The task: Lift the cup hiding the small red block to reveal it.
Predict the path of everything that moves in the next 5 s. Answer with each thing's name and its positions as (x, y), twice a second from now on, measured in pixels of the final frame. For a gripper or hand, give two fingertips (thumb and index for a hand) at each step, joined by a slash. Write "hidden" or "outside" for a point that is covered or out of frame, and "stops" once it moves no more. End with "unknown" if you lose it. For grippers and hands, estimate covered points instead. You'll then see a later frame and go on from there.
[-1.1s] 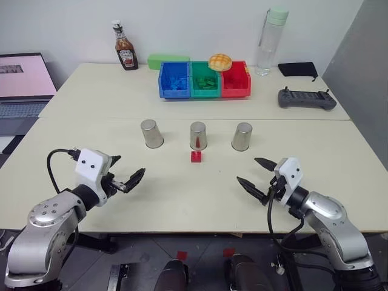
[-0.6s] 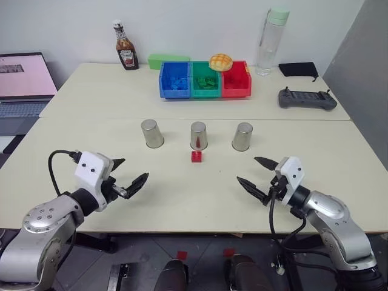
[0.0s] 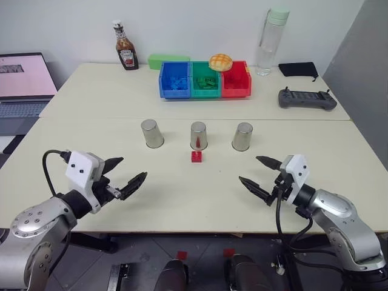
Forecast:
steel cup: (198, 136) (198, 136) (198, 137) (196, 142) (205, 137) (233, 140) (233, 141) (233, 141) (233, 141) (232, 141) (229, 141)
steel cup: (242, 136) (242, 136) (242, 136) (242, 137) (228, 140) (191, 138) stops
left gripper: (124, 158)/(147, 172) (127, 161)/(149, 179) (129, 161)/(151, 179) (129, 160)/(151, 178) (129, 160)/(150, 178) (130, 161)/(151, 178) (136, 161)/(156, 181) (148, 158)/(166, 181) (156, 154)/(174, 177) stops
right gripper: (256, 157)/(239, 176) (255, 159)/(238, 181) (255, 160)/(239, 181) (254, 161)/(238, 182) (253, 161)/(237, 182) (252, 161)/(236, 182) (253, 157)/(236, 175) (254, 146)/(236, 160) (248, 135)/(230, 145) (238, 133)/(220, 140) (236, 133)/(219, 138)
hand on the left: outside outside (234, 105)/(220, 97) (203, 144)/(186, 143) (212, 142)/(197, 137) (272, 122)/(258, 115) (321, 99)/(310, 89) outside outside outside outside
hand on the right: outside outside outside (343, 132)/(338, 139) (226, 129)/(217, 136) (241, 108)/(231, 117) (318, 81)/(309, 94) outside outside outside outside

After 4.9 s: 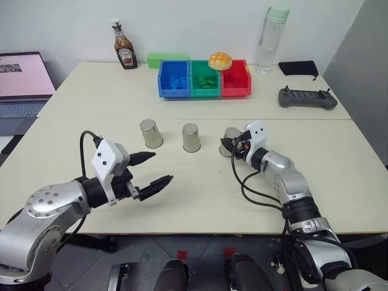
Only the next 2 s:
steel cup: (230, 142) (242, 141) (258, 141) (264, 142) (264, 142)
right gripper: (237, 134)/(220, 139) (248, 133)/(231, 138) (263, 133)/(246, 137) (270, 138)/(251, 145) (268, 149)/(250, 166)

